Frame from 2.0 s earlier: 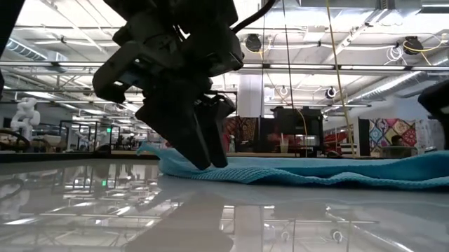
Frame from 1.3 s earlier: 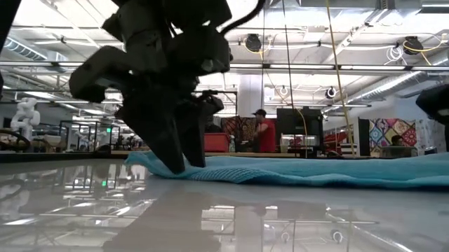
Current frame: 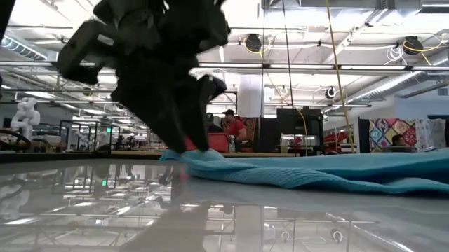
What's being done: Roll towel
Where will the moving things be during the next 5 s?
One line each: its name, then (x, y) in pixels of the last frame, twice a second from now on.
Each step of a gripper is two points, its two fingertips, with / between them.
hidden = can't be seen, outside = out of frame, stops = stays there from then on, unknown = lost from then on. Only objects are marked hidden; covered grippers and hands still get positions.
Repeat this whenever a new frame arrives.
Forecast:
blue towel: (323, 172) (331, 172) (344, 167) (339, 170) (335, 172) (337, 174) (344, 174) (297, 168) (269, 165) stops
robot's left gripper: (205, 151)/(182, 152) (209, 171)/(197, 174) (217, 156)/(216, 156) (217, 159)/(201, 162) (264, 96)/(248, 95) (274, 162)/(264, 170) (261, 150)/(253, 164) (241, 119)/(239, 129) (233, 108)/(220, 113) (228, 125)/(205, 135) (219, 168)/(193, 187)
robot's right gripper: outside outside outside outside outside outside outside/(423, 196) (243, 129)/(243, 131) (341, 128)/(318, 124) (358, 168)/(325, 152) (341, 183)/(320, 169)

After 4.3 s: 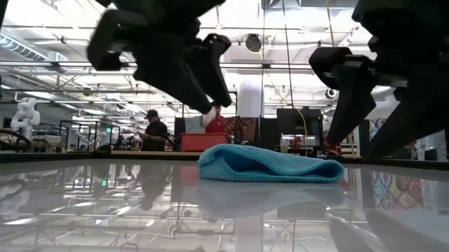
blue towel: (269, 165) (269, 168) (268, 169) (267, 166) (276, 153) (282, 149) (287, 152) (285, 156) (279, 162) stops
robot's left gripper: (230, 104)/(210, 110) (223, 151)/(199, 169) (227, 165)/(204, 185) (229, 165)/(221, 174) (219, 174)/(218, 174) (220, 163)/(219, 163) (237, 150)/(237, 150) (223, 158)/(223, 157) (227, 153)/(227, 152) (219, 166)/(220, 165) (219, 168)/(219, 167)
robot's right gripper: (361, 156)/(330, 143) (346, 182)/(321, 165) (330, 178)/(321, 172) (318, 170)/(318, 170) (333, 121)/(333, 121) (349, 125)/(349, 125) (354, 135)/(353, 135) (344, 149)/(344, 149) (346, 171)/(346, 171) (356, 168)/(344, 171) (410, 142)/(366, 127)

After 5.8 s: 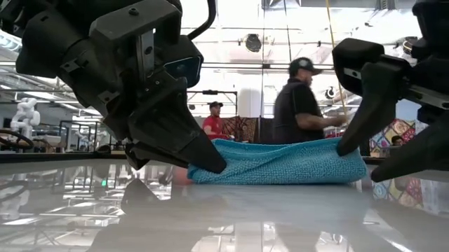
blue towel: (278, 163) (276, 163) (275, 164) (273, 164) (271, 166) (270, 169) (269, 171) (269, 171) (281, 166) (301, 156) (302, 162)
robot's left gripper: (221, 168)/(222, 166) (220, 169)/(221, 168) (220, 169)/(221, 167) (223, 117)/(223, 96) (225, 86)/(198, 78) (263, 152)/(245, 156) (237, 150)/(222, 157) (217, 171)/(195, 180) (225, 179)/(220, 182) (231, 153)/(231, 151) (226, 157)/(226, 155)
robot's right gripper: (366, 171)/(338, 150) (354, 165)/(328, 144) (346, 171)/(323, 151) (346, 185)/(323, 170) (336, 187)/(317, 176) (334, 186)/(316, 176) (336, 189)/(318, 179) (337, 189)/(318, 179) (335, 188)/(326, 185) (370, 159)/(369, 160) (382, 166)/(380, 168)

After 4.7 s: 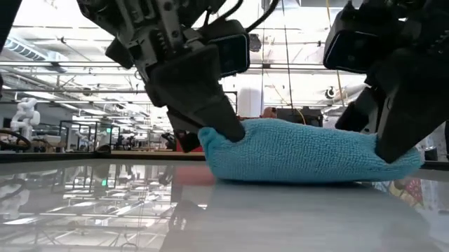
blue towel: (309, 153) (296, 164) (288, 166) (288, 166) (288, 165) (285, 168) (282, 161) (278, 159) (276, 162) (276, 162) (280, 166)
robot's left gripper: (238, 140)/(237, 138) (225, 160)/(226, 159) (216, 170)/(216, 168) (223, 168)/(223, 166) (223, 166)/(224, 165) (222, 167)/(223, 165) (234, 143)/(234, 121) (222, 81)/(205, 61) (231, 95)/(209, 100) (255, 122)/(231, 148) (247, 154)/(219, 181)
robot's right gripper: (385, 160)/(383, 161) (378, 166)/(375, 169) (446, 176)/(391, 175) (419, 143)/(372, 122) (400, 177)/(356, 146) (366, 185)/(334, 160) (365, 194)/(339, 176) (354, 191)/(348, 187) (352, 197)/(351, 196) (359, 201)/(358, 201) (358, 202)/(357, 201)

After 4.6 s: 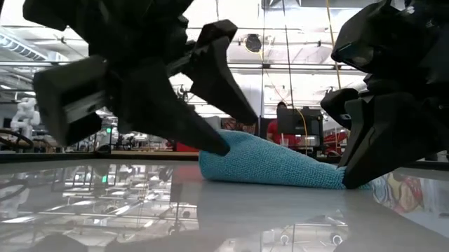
blue towel: (276, 162) (280, 167) (291, 170) (295, 170) (292, 169) (289, 168) (288, 168) (288, 169) (279, 168) (269, 166) (258, 165)
robot's left gripper: (256, 119)/(231, 147) (247, 162)/(221, 188) (242, 182)/(238, 185) (251, 164)/(250, 163) (245, 164)/(245, 163) (240, 171)/(240, 170) (243, 171)/(243, 170) (243, 171)/(242, 170) (242, 167)/(241, 166) (235, 168)/(234, 166) (224, 115)/(213, 108)
robot's right gripper: (359, 202)/(358, 201) (358, 202)/(357, 201) (361, 181)/(360, 181) (367, 170)/(366, 170) (383, 167)/(361, 167) (429, 161)/(384, 139) (403, 178)/(369, 153) (360, 180)/(337, 158) (344, 189)/(325, 171) (326, 191)/(316, 182) (329, 198)/(328, 197)

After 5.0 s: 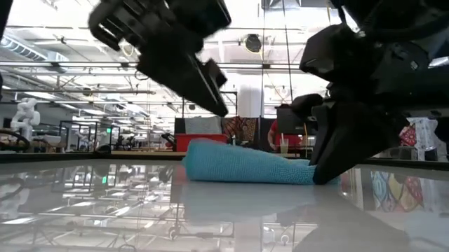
blue towel: (258, 165) (270, 166) (280, 166) (284, 168) (288, 166) (290, 167) (285, 163) (282, 164) (269, 164) (269, 163) (273, 162)
robot's left gripper: (224, 115)/(213, 108) (224, 116)/(187, 130) (228, 146)/(203, 174) (217, 177)/(208, 185) (213, 187)/(212, 187) (208, 178)/(207, 178) (218, 166)/(218, 165) (220, 161)/(219, 160) (215, 157)/(214, 156) (208, 171)/(197, 158) (219, 135)/(203, 132)
robot's right gripper: (329, 198)/(328, 197) (339, 186)/(339, 186) (338, 173)/(338, 173) (332, 165)/(332, 166) (341, 141)/(340, 142) (356, 101)/(338, 113) (390, 108)/(347, 99) (360, 176)/(329, 150) (324, 178)/(306, 159) (322, 188)/(321, 187) (333, 164)/(333, 164)

